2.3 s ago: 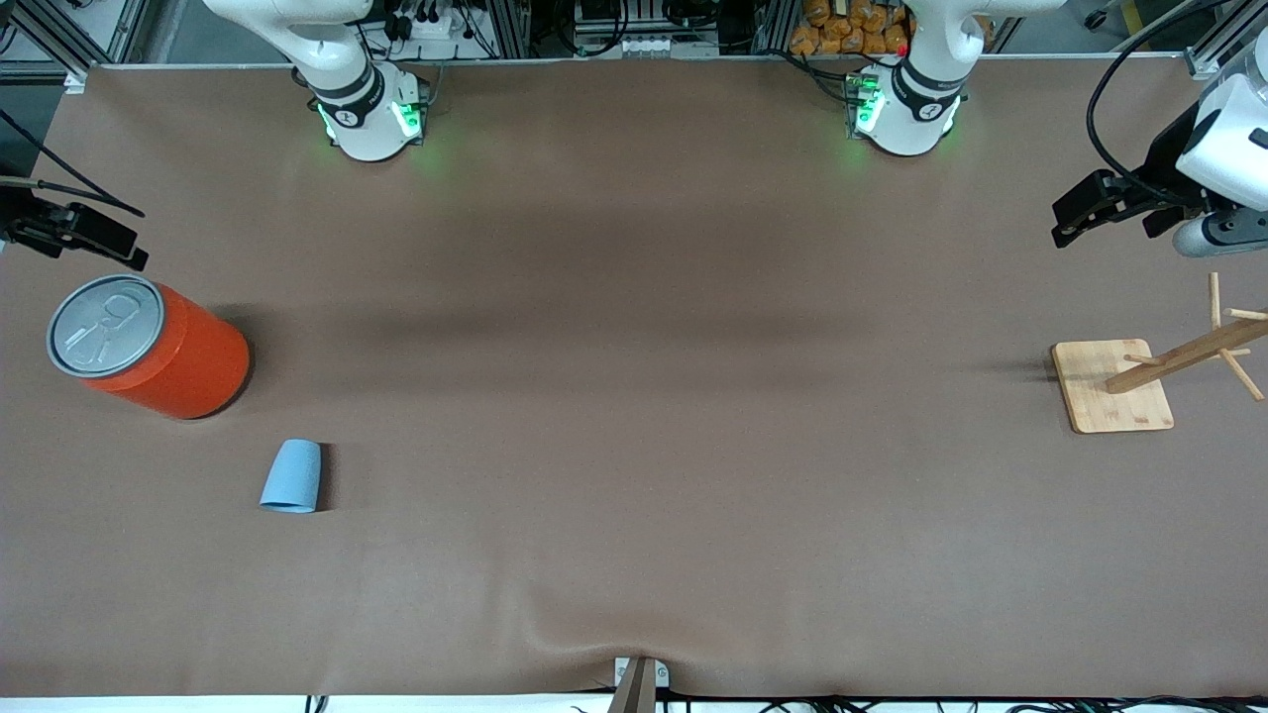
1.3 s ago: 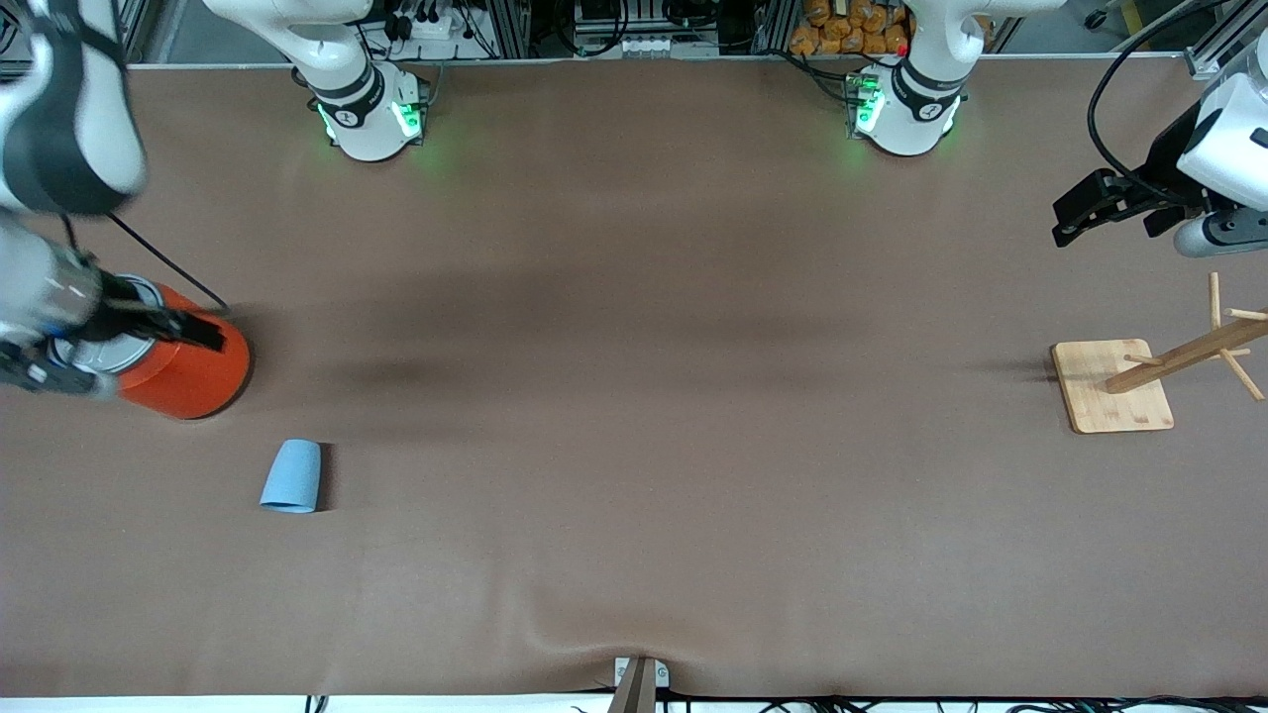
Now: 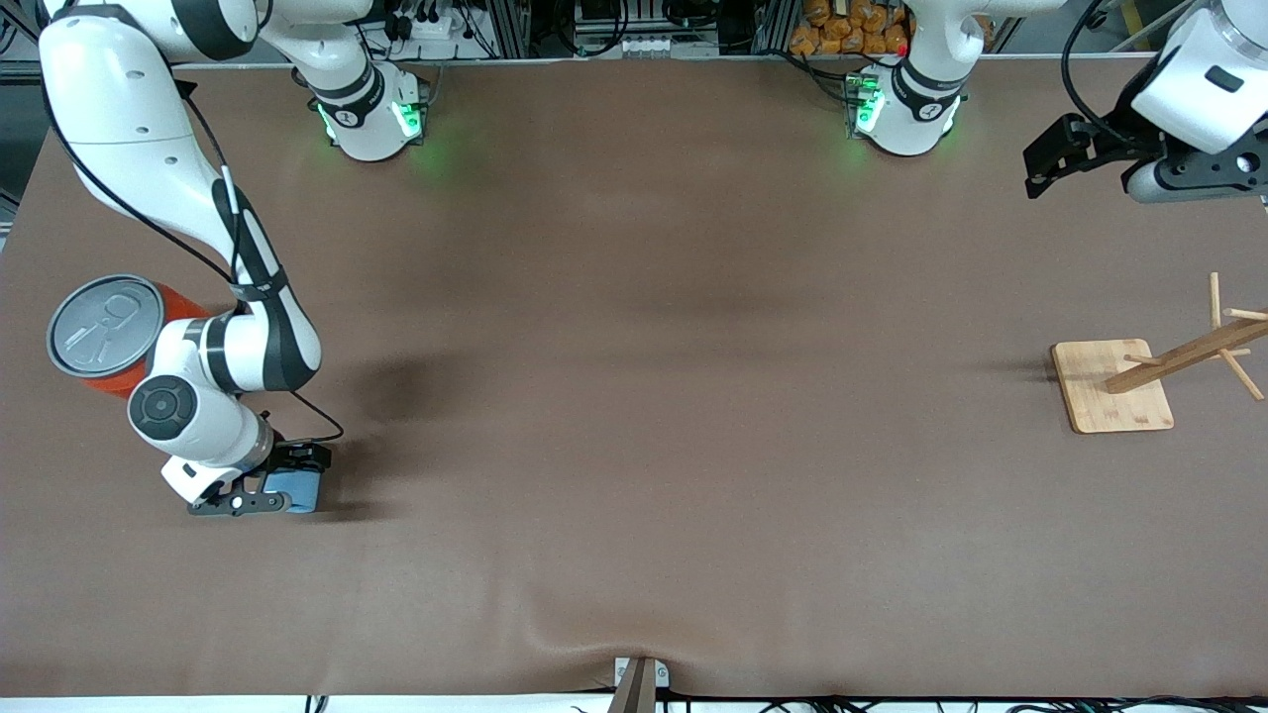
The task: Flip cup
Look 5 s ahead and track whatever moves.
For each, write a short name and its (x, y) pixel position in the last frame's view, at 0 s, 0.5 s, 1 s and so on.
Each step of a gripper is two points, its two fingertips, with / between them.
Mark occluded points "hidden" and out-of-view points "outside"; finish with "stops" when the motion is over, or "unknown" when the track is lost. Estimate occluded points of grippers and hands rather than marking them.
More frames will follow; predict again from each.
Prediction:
light blue cup: (293, 477) (291, 482) (301, 492) (364, 513) (494, 475) (621, 405) (635, 385) stops
robot's left gripper: (1033, 192)/(1120, 187) (1026, 156)/(1114, 153) (1009, 173)/(1097, 169) (1003, 182)/(1091, 179) (1038, 222)/(1126, 214) (1052, 273)/(1134, 262) (1012, 312)/(1073, 303) (930, 335)/(979, 325) (868, 349)/(905, 341) (833, 362)/(857, 356) (788, 371)/(800, 368)
robot's right gripper: (262, 469)/(317, 466) (264, 484)/(319, 480) (266, 497)/(314, 493) (332, 520)/(382, 502) (465, 494)/(504, 461) (621, 420)/(637, 383) (636, 412)/(640, 376) (642, 412)/(644, 377) stops

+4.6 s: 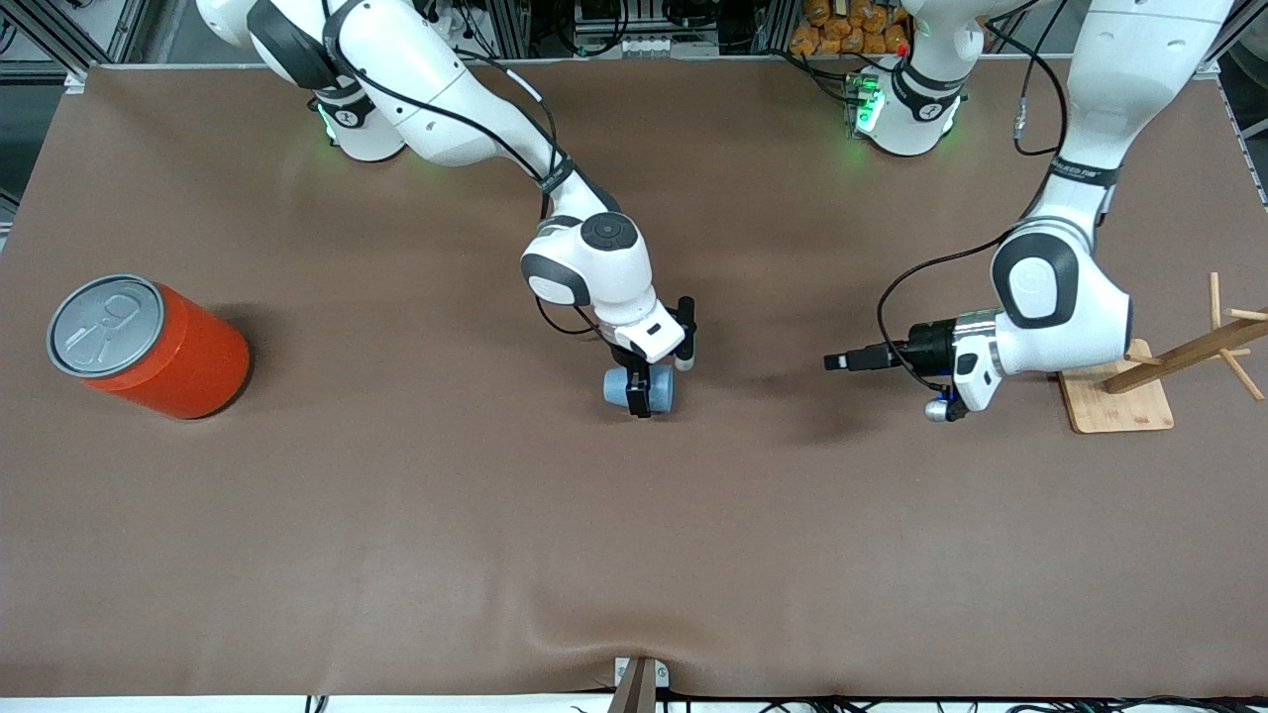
light blue cup: (638, 390) (638, 394) (638, 396) (638, 396) (638, 396) (638, 396) (640, 398) (649, 405) (658, 413) (755, 396) (869, 376)
robot's left gripper: (824, 364)/(845, 358) (781, 374)/(792, 371) (745, 381)/(754, 381) (715, 393)/(725, 393) (699, 397)/(710, 397) (673, 388)/(685, 388) (661, 390)/(673, 390) (649, 391)/(653, 391) (658, 410)/(660, 410) (726, 419)/(728, 419) (853, 374)/(856, 374)
robot's right gripper: (644, 415)/(647, 373) (650, 411)/(653, 369) (650, 394)/(656, 352) (571, 400)/(603, 357) (407, 467)/(466, 441) (332, 497)/(393, 494) (277, 543)/(335, 548) (235, 550)/(291, 560) (201, 549)/(258, 563) (187, 537)/(245, 552) (177, 525)/(234, 542)

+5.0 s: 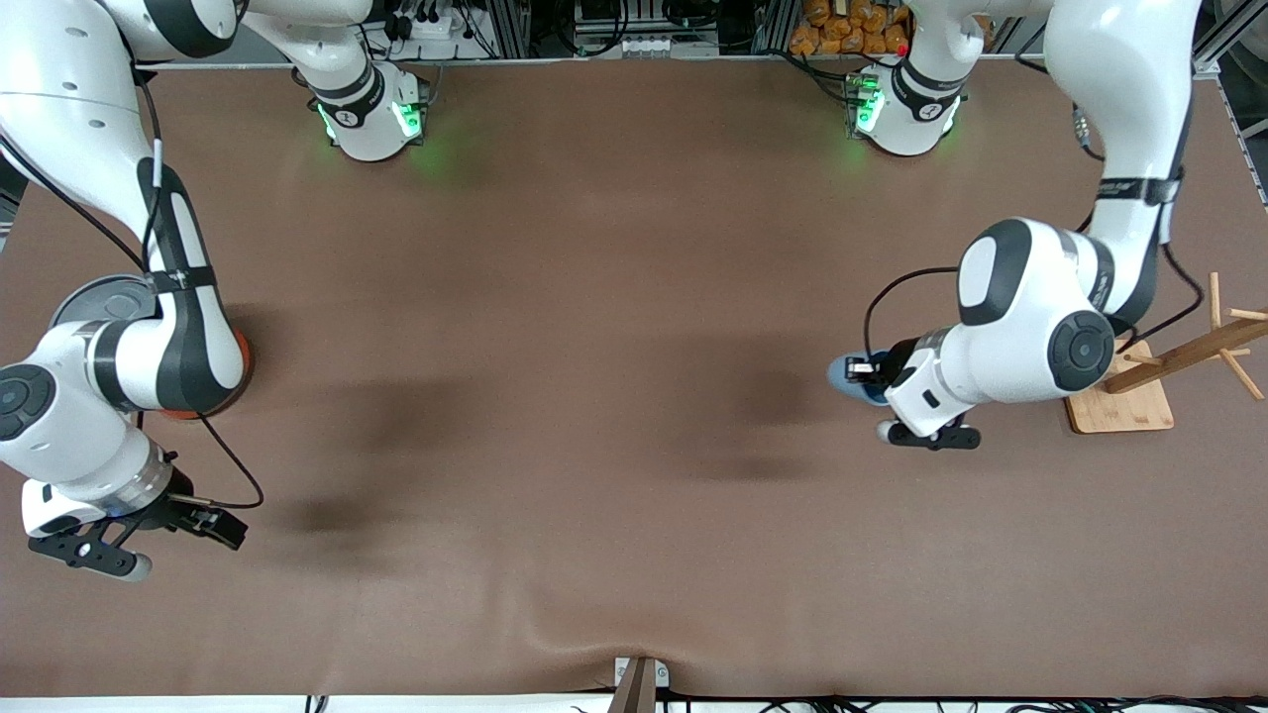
light blue cup: (864, 376) (956, 375) (967, 390) (951, 401) stops
robot's left gripper: (848, 376)/(851, 376) (946, 376)/(949, 375) (958, 395)/(961, 394) (940, 409)/(943, 409) (933, 412)/(936, 411) (923, 416)/(953, 407) (960, 401)/(1018, 384) (1029, 358)/(1099, 338) (1057, 298)/(1133, 277) (1070, 272)/(1148, 251) (1059, 236)/(1142, 230)
robot's right gripper: (177, 527)/(234, 544) (187, 463)/(249, 477) (204, 372)/(266, 380) (128, 305)/(199, 311) (47, 243)/(123, 254) (48, 232)/(121, 248) stops

